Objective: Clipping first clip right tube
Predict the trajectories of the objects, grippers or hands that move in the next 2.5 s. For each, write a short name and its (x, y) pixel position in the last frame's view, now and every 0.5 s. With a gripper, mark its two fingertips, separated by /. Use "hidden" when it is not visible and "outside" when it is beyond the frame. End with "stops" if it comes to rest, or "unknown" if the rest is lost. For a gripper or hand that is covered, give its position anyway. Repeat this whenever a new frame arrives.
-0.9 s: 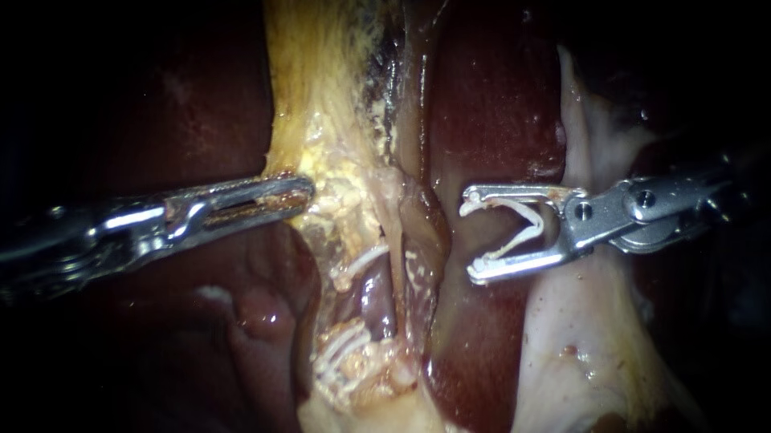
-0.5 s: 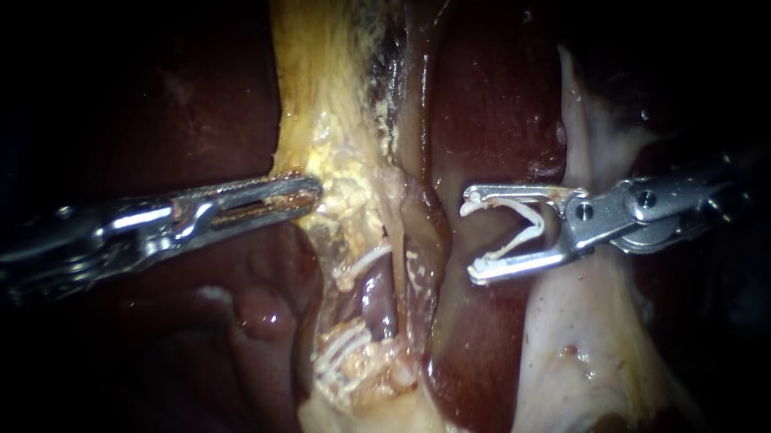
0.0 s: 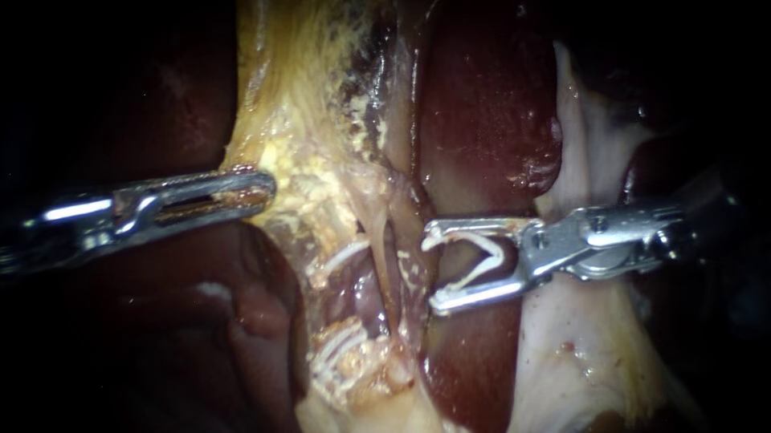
white surgical clip: (465, 262) (425, 295) (402, 312) (389, 337) (381, 349) (384, 345)
yellowish gallbladder: (317, 120) (301, 120) (301, 120) (304, 123) stops
left gripper: (272, 179)/(270, 197) (243, 165)/(240, 183) (245, 167)/(242, 185) (248, 170)/(245, 188) stops
right gripper: (426, 229)/(432, 306) (389, 261)/(398, 333) (367, 286)/(381, 350) (348, 319)/(371, 376) (342, 336)/(364, 392) (349, 352)/(357, 366)

